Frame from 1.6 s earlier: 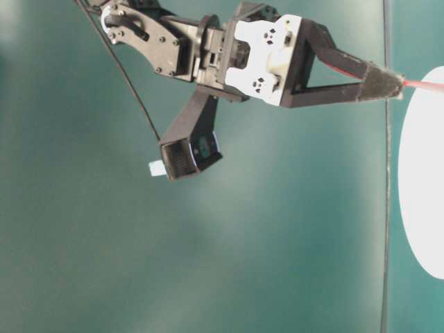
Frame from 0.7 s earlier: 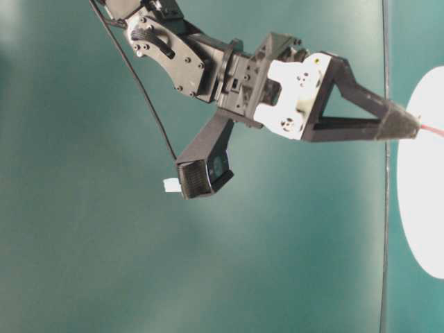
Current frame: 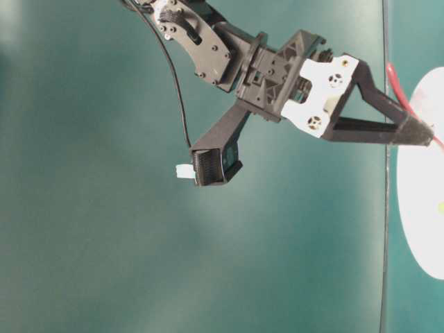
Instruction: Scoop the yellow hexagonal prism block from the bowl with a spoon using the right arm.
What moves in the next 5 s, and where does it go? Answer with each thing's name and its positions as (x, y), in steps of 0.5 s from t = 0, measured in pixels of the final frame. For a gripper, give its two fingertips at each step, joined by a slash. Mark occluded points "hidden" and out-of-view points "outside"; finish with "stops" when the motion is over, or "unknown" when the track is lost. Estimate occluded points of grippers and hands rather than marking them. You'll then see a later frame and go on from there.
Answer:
red plastic spoon: (423, 125) (403, 130) (382, 135) (358, 109) (385, 48) hidden hidden hidden hidden hidden hidden
robot's right gripper: (420, 153)/(413, 141) (419, 152)/(411, 142) (385, 139)/(380, 131) (294, 100)/(302, 96) outside outside outside outside outside outside outside

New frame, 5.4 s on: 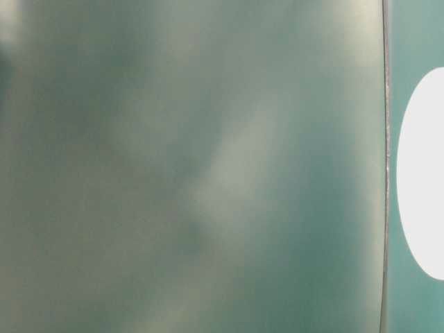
red plastic spoon: hidden hidden hidden hidden hidden hidden hidden hidden (439, 26) (413, 41) (387, 57)
robot's right gripper: outside outside outside outside outside outside outside outside outside outside (319, 17)/(323, 26)

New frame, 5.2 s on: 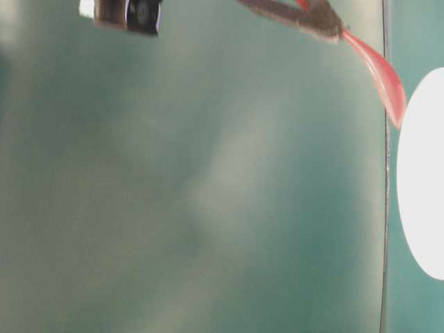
red plastic spoon: (375, 64) (409, 95) (409, 89) (413, 95) (414, 129) (411, 168) (417, 153) (415, 142) (363, 140) (334, 136) (306, 132)
yellow hexagonal block: hidden hidden hidden hidden hidden hidden hidden (437, 203) (365, 188) (333, 184) (303, 180)
robot's right gripper: (329, 36)/(333, 42) (390, 91)/(383, 93) (419, 91)/(410, 94) (427, 108)/(416, 107) (417, 147)/(406, 141) (392, 178)/(383, 168) (405, 161)/(395, 152) (393, 137)/(383, 130) (335, 116)/(334, 110) (289, 115)/(294, 110) (273, 103)/(280, 99)

